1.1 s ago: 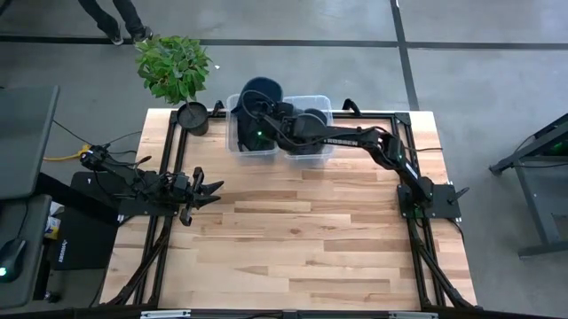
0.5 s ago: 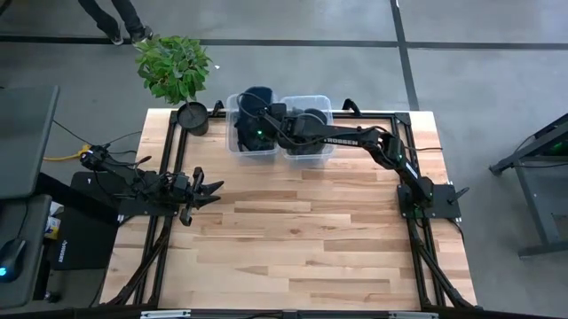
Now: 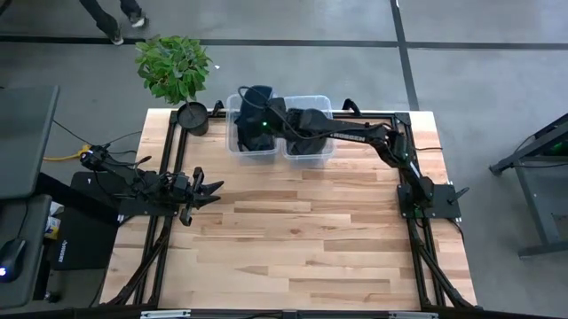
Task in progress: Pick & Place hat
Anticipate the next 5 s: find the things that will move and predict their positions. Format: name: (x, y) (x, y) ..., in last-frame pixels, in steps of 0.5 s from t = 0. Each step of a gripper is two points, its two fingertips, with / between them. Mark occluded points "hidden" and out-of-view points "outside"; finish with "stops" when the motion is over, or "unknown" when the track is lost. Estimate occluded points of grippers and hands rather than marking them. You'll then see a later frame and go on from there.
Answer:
robot's right gripper: (260, 120)/(268, 119) (266, 100)/(268, 100) (278, 81)/(278, 81) (278, 79)/(278, 79) (268, 93)/(268, 93) (264, 115)/(264, 115) (264, 118)/(264, 118) (266, 109)/(266, 109) (282, 131)/(282, 131) (320, 151)/(320, 151) (350, 160)/(350, 160)

